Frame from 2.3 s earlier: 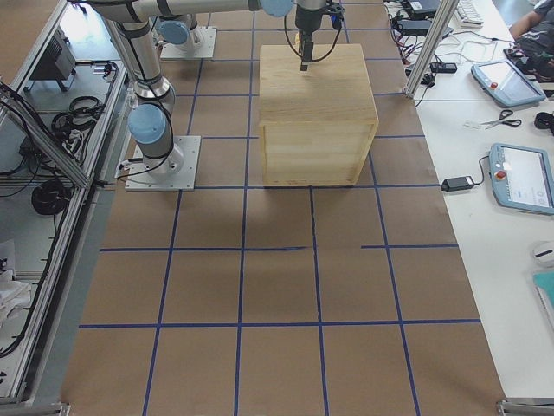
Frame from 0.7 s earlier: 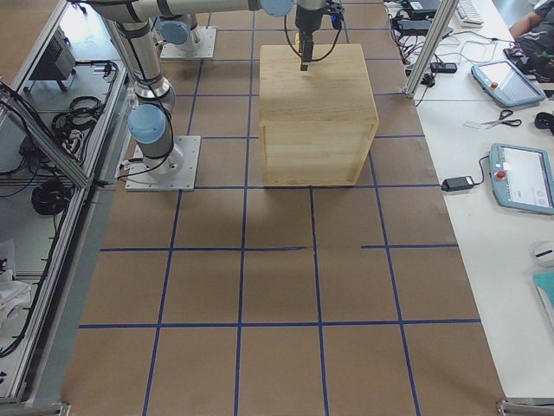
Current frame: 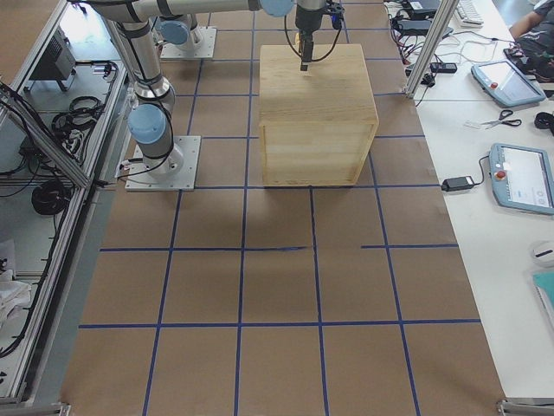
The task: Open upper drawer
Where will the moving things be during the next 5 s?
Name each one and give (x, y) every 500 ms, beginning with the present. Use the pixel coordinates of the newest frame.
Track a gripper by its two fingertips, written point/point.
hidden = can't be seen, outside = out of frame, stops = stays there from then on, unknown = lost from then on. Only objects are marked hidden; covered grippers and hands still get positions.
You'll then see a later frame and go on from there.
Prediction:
robot's left gripper: outside outside/(307, 1) (314, 30)/(319, 34) (316, 49)/(323, 51) (314, 57)/(320, 59) (313, 60)/(318, 62) (313, 60)/(318, 63) (313, 58)/(317, 62) (312, 54)/(314, 60) (310, 51)/(311, 57) (311, 42)/(312, 48)

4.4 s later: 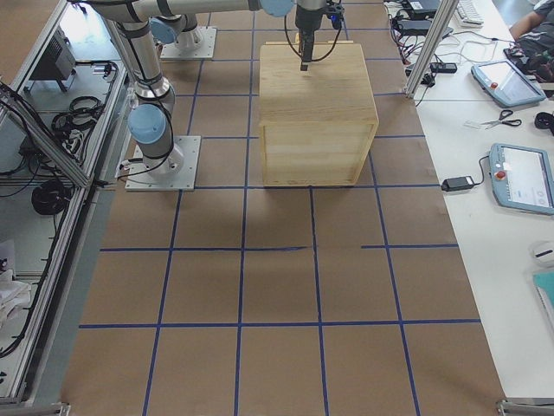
wooden upper drawer: (313, 77) (312, 72) (311, 67) (311, 64) (311, 61) (310, 58) (310, 55) (310, 52) stops
robot's left gripper: (310, 52)/(312, 59) (311, 44)/(312, 50) (310, 38)/(311, 45) (310, 37)/(310, 44) (311, 33)/(313, 39) (311, 31)/(313, 37) (311, 27)/(313, 33) (310, 25)/(312, 31) (310, 19)/(313, 25) (310, 9)/(313, 15) outside

